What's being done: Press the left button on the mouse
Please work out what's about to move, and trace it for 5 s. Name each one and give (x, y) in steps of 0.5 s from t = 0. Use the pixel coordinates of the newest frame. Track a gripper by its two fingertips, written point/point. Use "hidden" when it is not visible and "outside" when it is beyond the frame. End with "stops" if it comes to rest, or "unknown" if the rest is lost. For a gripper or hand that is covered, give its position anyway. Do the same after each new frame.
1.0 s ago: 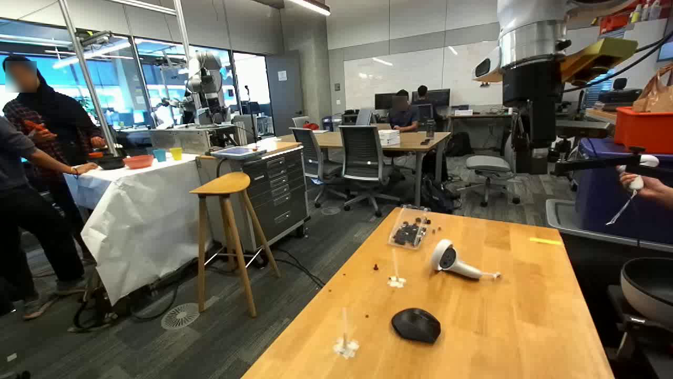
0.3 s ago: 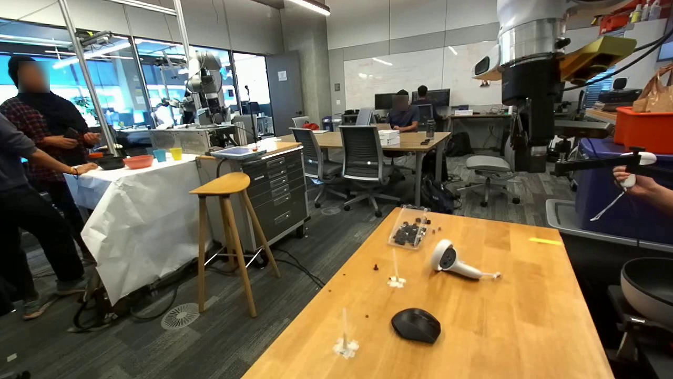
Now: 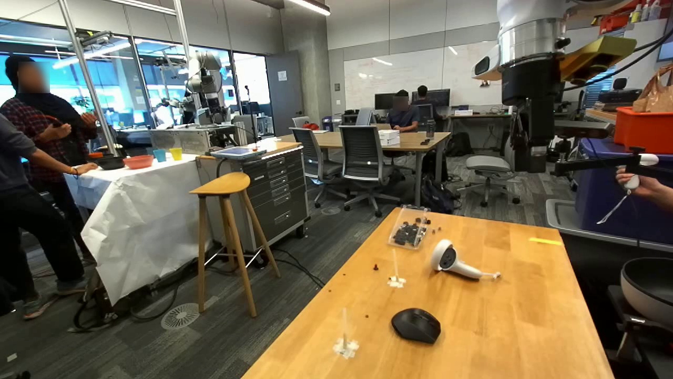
gripper: (522, 171)/(536, 173) (522, 171)/(536, 173) (515, 173)/(527, 177) (470, 193)/(481, 206) (454, 223)/(459, 232) (458, 253)/(458, 254) (465, 279)/(465, 279) (459, 295)/(459, 295) (448, 307)/(448, 307) (440, 312)/(440, 313) (441, 319)/(442, 320)

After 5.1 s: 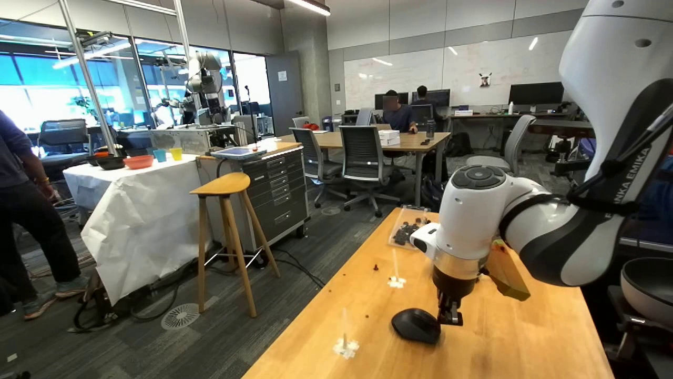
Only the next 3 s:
gripper: (442, 320)/(442, 321) (444, 326)/(444, 326) (439, 330)/(439, 331) (425, 319)/(425, 320) (411, 287)/(411, 287) (404, 258)/(404, 259) (406, 231)/(406, 231)

